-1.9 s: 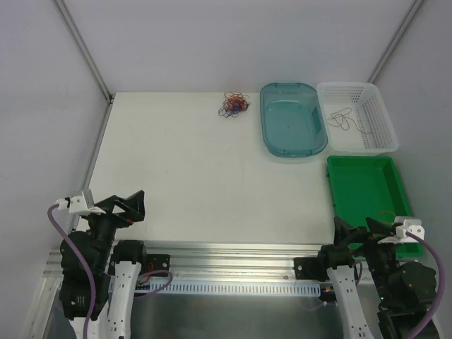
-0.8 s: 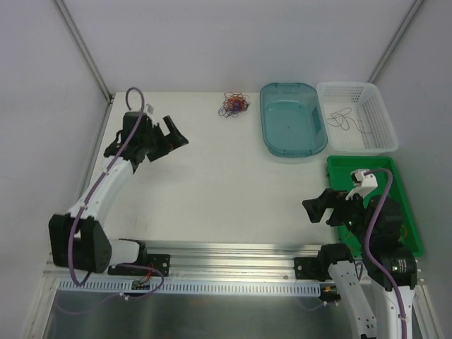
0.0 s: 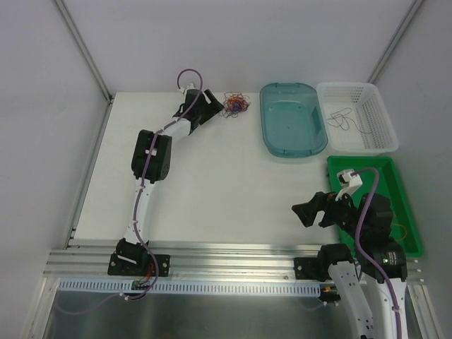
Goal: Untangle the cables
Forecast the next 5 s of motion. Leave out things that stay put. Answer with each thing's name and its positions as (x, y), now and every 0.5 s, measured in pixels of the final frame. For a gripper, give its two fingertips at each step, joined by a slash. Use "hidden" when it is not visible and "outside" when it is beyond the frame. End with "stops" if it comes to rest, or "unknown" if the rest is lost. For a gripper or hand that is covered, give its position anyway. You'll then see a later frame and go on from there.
purple cable: (232, 107) (228, 125) (226, 160) (227, 218) (227, 224) (227, 224) (228, 218) (225, 198) (215, 200) (227, 211) (234, 215)
purple cable: (233, 107) (230, 124) (229, 159) (231, 219) (231, 223) (231, 224) (232, 218) (234, 197) (231, 204) (234, 213) (237, 217)
red-orange cable: (236, 103) (232, 120) (230, 153) (234, 212) (235, 217) (236, 218) (239, 213) (245, 191) (247, 199) (251, 209) (254, 212)
dark brown cable: (235, 102) (232, 119) (229, 153) (233, 211) (234, 215) (235, 215) (242, 208) (264, 181) (263, 188) (257, 202) (254, 208)
robot's left gripper: (211, 116)/(223, 107) (227, 114)/(228, 114) (216, 160)/(216, 160) (208, 220)/(218, 218) (209, 214)/(223, 213) (219, 222)/(227, 222) (223, 214)/(224, 214) (193, 191)/(194, 191) (164, 189)/(165, 188) (183, 195)/(201, 194) (223, 192)/(238, 200)
robot's right gripper: (294, 206)/(314, 201) (293, 206)/(313, 202) (289, 207)/(308, 204) (269, 215)/(289, 209) (248, 208)/(255, 205) (239, 214)/(245, 213) (251, 207)/(251, 207) (301, 165)/(301, 165) (307, 167)/(307, 167) (277, 208)/(281, 207) (272, 208)/(291, 203)

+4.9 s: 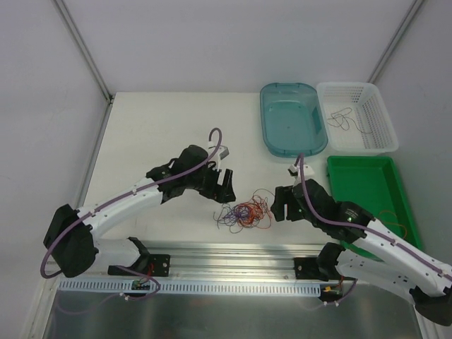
purple cable: (234, 215) (234, 215) (231, 214) (226, 212) (215, 193) (207, 185) (204, 187) (204, 188) (204, 189) (201, 192) (194, 197)
purple cable: (237, 217) (237, 217) (233, 217) (228, 217) (231, 211) (244, 203) (257, 197) (263, 196) (270, 195) (273, 197) (268, 205)
red-orange cable: (254, 212) (254, 212) (250, 211) (242, 205) (243, 199) (258, 196) (273, 196) (278, 199) (283, 202) (284, 205) (277, 208)
dark brown cable: (254, 208) (254, 208) (253, 205) (247, 198) (249, 194) (265, 190) (279, 187) (279, 190) (280, 192) (278, 196) (275, 202)
robot's left gripper: (220, 191)/(235, 198) (236, 208)/(245, 216) (240, 212)/(241, 212) (235, 205)/(235, 206) (211, 177)/(211, 177) (141, 154)/(142, 154) (135, 161)/(136, 161) (158, 175)/(159, 175) (155, 180)/(156, 180) (101, 159)/(102, 158) (87, 146)/(88, 146)
robot's right gripper: (272, 208)/(290, 204) (268, 211)/(286, 206) (259, 213)/(276, 210) (239, 205)/(248, 206) (247, 205)/(247, 205) (288, 194)/(288, 194) (283, 186)/(295, 186) (246, 206)/(260, 199) (252, 206)/(252, 206) (301, 170)/(301, 170) (291, 180)/(291, 180)

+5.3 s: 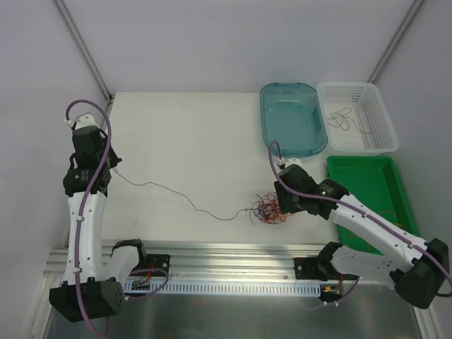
purple cable: (190, 200) (191, 198) (196, 200) (196, 200) (196, 200) (195, 199) (186, 194) (172, 187) (169, 190) (168, 199) (168, 199)
purple cable: (266, 210) (265, 210) (264, 209) (265, 209) (265, 209) (265, 210) (271, 210) (277, 213) (270, 221) stops
red-orange cable: (273, 210) (278, 209) (276, 211) (273, 209) (273, 210) (273, 212) (276, 211) (284, 205) stops
dark brown cable: (273, 206) (275, 207) (273, 207) (270, 207) (270, 207) (271, 208) (277, 206) (285, 198) stops
robot's left gripper: (108, 155)/(109, 155) (130, 163)/(143, 160) (212, 189)/(226, 202) (231, 213)/(242, 221) (242, 218)/(244, 219) (246, 215)/(246, 215) (229, 202)/(230, 203) (184, 179)/(185, 179) (167, 188)/(168, 188) (143, 202)/(164, 189) (150, 207)/(170, 196)
robot's right gripper: (281, 206)/(293, 203) (249, 196)/(263, 185) (268, 202)/(288, 196) (276, 201)/(298, 198) (272, 201)/(295, 199) (254, 208)/(276, 205) (270, 209)/(270, 209) (278, 201)/(286, 201) (257, 203)/(277, 197) (257, 209)/(276, 201) (262, 211)/(283, 202)

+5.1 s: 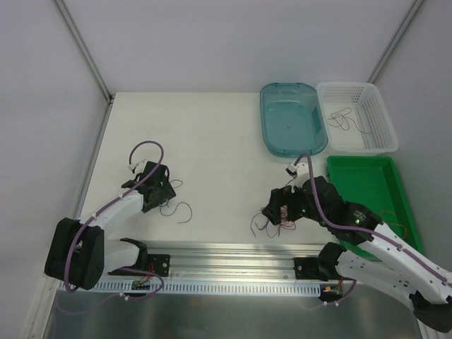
purple cable: (168, 199) (174, 192) (217, 145) (243, 165) (243, 172) (247, 165) (271, 128) (287, 112) (289, 127) stops
purple cable: (270, 221) (270, 221) (270, 221) (270, 221) (270, 221) (270, 221) (270, 221) (270, 221) (270, 221) (270, 221) (250, 219)
red-orange cable: (286, 207) (286, 207) (286, 207) (286, 207) (286, 207) (286, 207) (286, 207) (286, 207) (286, 207) (285, 208) (260, 205)
dark brown cable: (287, 200) (287, 200) (287, 200) (287, 200) (287, 200) (287, 200) (287, 200) (287, 200) (287, 200) (286, 201) (261, 199)
robot's left gripper: (152, 205)/(170, 196) (170, 192)/(171, 191) (215, 146)/(215, 146) (244, 161)/(244, 161) (246, 170)/(247, 171) (246, 174)/(247, 174) (206, 161)/(224, 167) (175, 187)/(197, 191) (172, 186)/(195, 190) (174, 187)/(196, 191) (177, 189)/(198, 193)
robot's right gripper: (263, 211)/(285, 202) (281, 204)/(305, 197) (292, 201)/(317, 195) (256, 177)/(276, 174) (243, 158)/(259, 162) (246, 161)/(246, 161) (280, 119)/(280, 119) (296, 92)/(296, 93) (284, 110)/(305, 112) (278, 185)/(299, 187) (270, 209)/(271, 209)

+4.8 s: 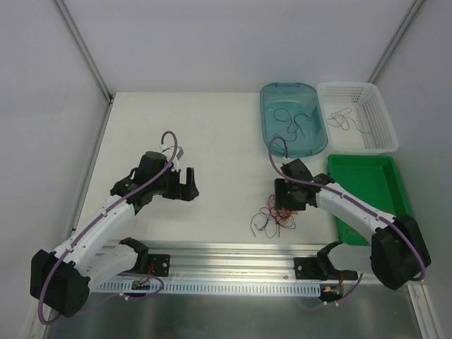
purple cable: (270, 221) (208, 215) (182, 215) (187, 217) (201, 223) (205, 233) (206, 234) (206, 234) (198, 229) (183, 214) (180, 210)
red-orange cable: (284, 209) (210, 196) (187, 199) (192, 200) (211, 204) (220, 214) (220, 215) (220, 214) (215, 203) (198, 186) (197, 190)
dark brown cable: (285, 203) (210, 190) (185, 196) (191, 196) (210, 198) (218, 206) (219, 207) (220, 205) (229, 186) (258, 168) (279, 171)
robot's left gripper: (176, 189)/(198, 193) (176, 189)/(198, 193) (170, 189)/(194, 188) (172, 202)/(190, 196) (207, 204)/(208, 204) (215, 215)/(216, 215) (215, 215)/(216, 216) (216, 216)/(216, 217) (204, 209)/(205, 209) (180, 192)/(181, 192) (169, 192)/(170, 191)
robot's right gripper: (275, 208)/(288, 209) (215, 193)/(217, 192) (223, 200)/(240, 194) (234, 203)/(255, 194) (246, 193)/(265, 188) (229, 196)/(245, 189) (223, 200)/(233, 193) (225, 197)/(225, 197) (257, 174)/(257, 174) (310, 154)/(310, 154) (341, 157)/(341, 157)

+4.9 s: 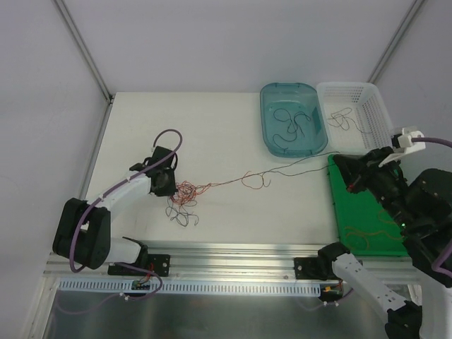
purple cable: (181, 210) (174, 208) (171, 201) (151, 198) (137, 195) (144, 199) (148, 200) stops
red-orange cable: (198, 189) (191, 192) (190, 191) (177, 189) (168, 189) (175, 193) (182, 196) (178, 197) (177, 198) (177, 198) (170, 197)
dark brown cable: (276, 170) (290, 177) (262, 192) (280, 187) (291, 183) (241, 212) (221, 209) (218, 210) stops
robot's left gripper: (171, 193)/(172, 193) (167, 189)/(168, 189) (163, 178)/(164, 178) (126, 171)/(127, 171) (121, 177)/(122, 177) (146, 174)/(166, 171) (178, 178)/(194, 184) (189, 193)/(199, 199) (193, 198)/(194, 198) (194, 198)/(194, 198) (183, 190)/(184, 190)
robot's right gripper: (337, 155)/(337, 155) (353, 163)/(353, 163) (307, 174)/(307, 174) (378, 165)/(378, 165) (380, 172)/(380, 172) (291, 200)/(298, 200) (248, 205)/(260, 200) (212, 213)/(222, 207) (198, 216)/(209, 213) (199, 215)/(206, 215) (207, 220)/(207, 220)

